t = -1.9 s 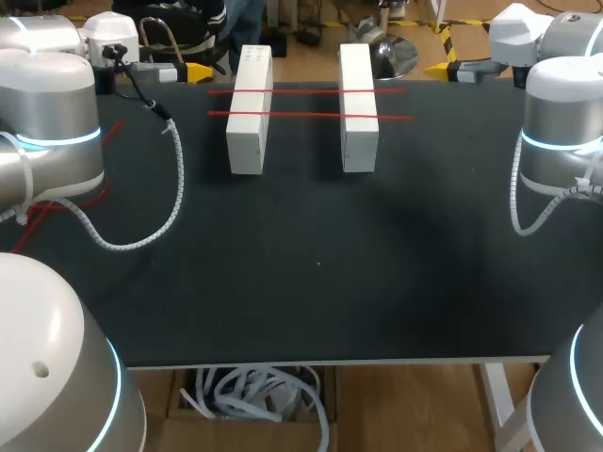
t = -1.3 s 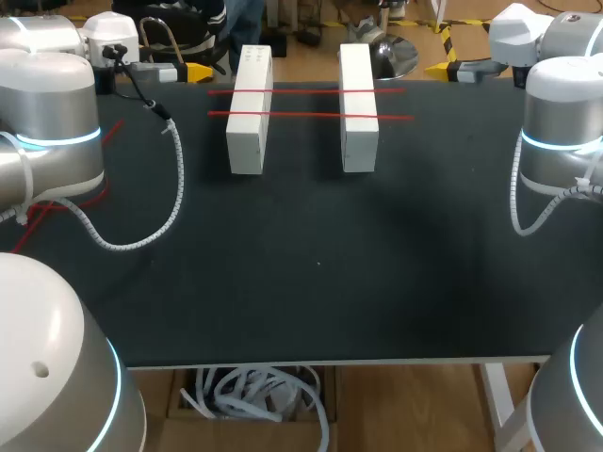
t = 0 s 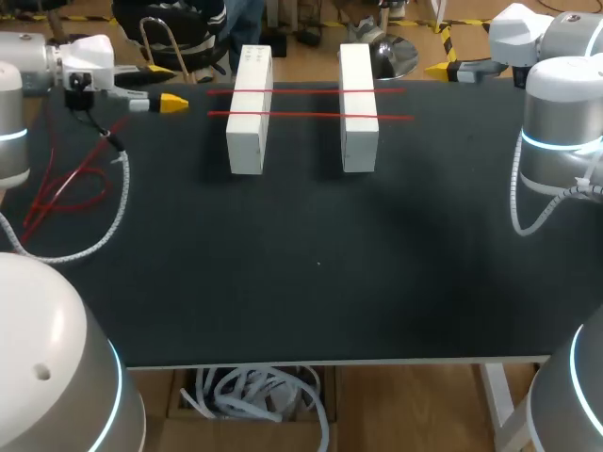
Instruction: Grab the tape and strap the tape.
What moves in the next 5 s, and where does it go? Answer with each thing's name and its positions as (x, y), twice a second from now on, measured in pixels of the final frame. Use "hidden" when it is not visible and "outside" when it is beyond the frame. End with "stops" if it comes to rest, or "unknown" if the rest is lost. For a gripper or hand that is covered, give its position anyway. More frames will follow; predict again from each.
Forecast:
red cable tie: (311, 115) (311, 115) (311, 115) (311, 115) (311, 115) (311, 115) (311, 115) (311, 115) (310, 112) (310, 106) (309, 97)
robot's left gripper: (175, 88) (186, 91) (197, 95) (203, 99) (209, 105) (207, 108) (208, 113) (207, 111) (208, 112) (210, 113) (207, 91)

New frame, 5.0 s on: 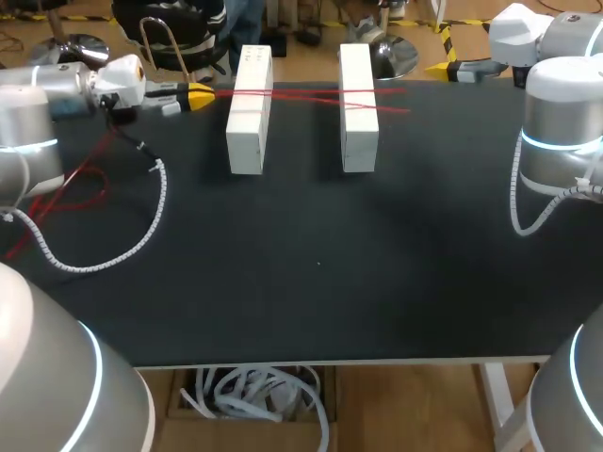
red cable tie: (309, 99) (310, 74) (316, 55) (328, 45) (349, 42) (374, 39) (382, 39) (384, 34) (383, 29) stops
robot's left gripper: (207, 94) (212, 63) (225, 40) (225, 39) (254, 29) (274, 32) (283, 32) (286, 23) stops

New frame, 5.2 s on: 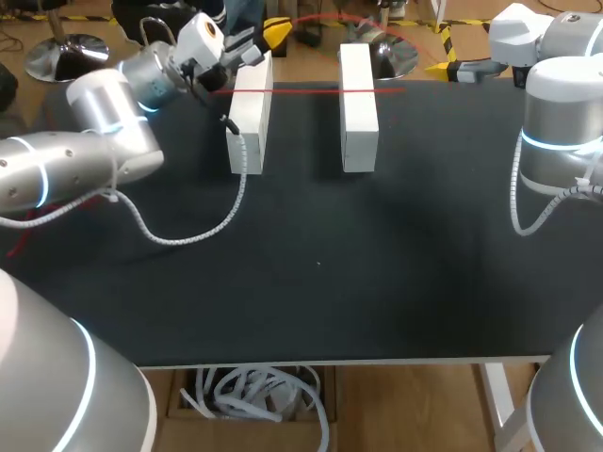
robot's right gripper: (457, 50) (461, 49) (453, 60) (456, 46) (457, 50) (453, 47) (447, 58) (450, 55) (435, 54) (434, 68) (439, 63)

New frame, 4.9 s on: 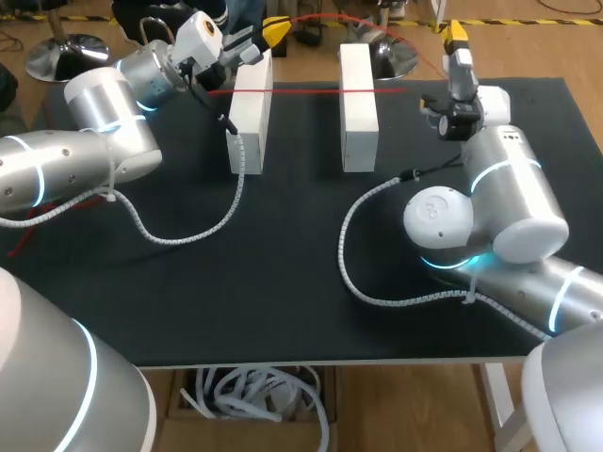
red cable tie: (383, 28) (383, 28) (383, 28) (383, 28) (388, 30) (390, 34) (390, 28) (387, 40) (390, 31) (392, 23) (393, 16)
robot's right gripper: (438, 64) (434, 59) (449, 58) (452, 55) (454, 57) (458, 59) (456, 54) stops

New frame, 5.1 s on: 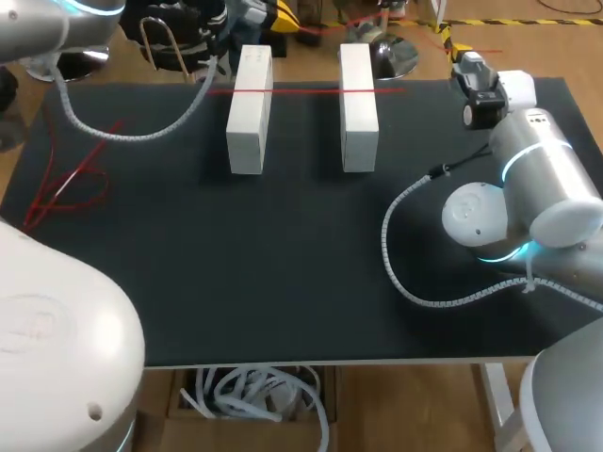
red cable tie: (394, 15) (402, 10) (398, 56) (397, 80) (398, 80) (399, 78) (405, 80) (413, 82) (414, 77) (413, 78) (409, 81)
robot's left gripper: (292, 22) (313, 32) (330, 26) (340, 25) stops
robot's right gripper: (456, 54) (456, 54) (456, 54) (456, 54) (456, 54) (459, 41) (462, 36) (465, 37) (472, 31) (471, 39) (462, 38)

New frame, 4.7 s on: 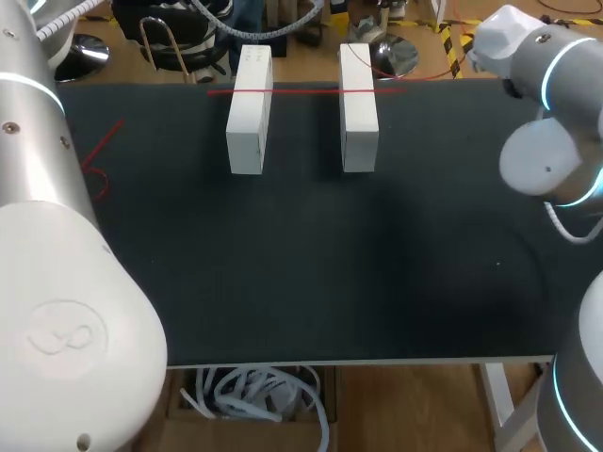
red cable tie: (413, 80) (407, 81) (400, 85) (396, 85) (391, 85) (384, 85) (377, 85) (375, 86) stops
robot's right gripper: (468, 40) (456, 39) (441, 39) (434, 41) (432, 31) (418, 31) (404, 33) (398, 34) (396, 33) (392, 32) (391, 31)

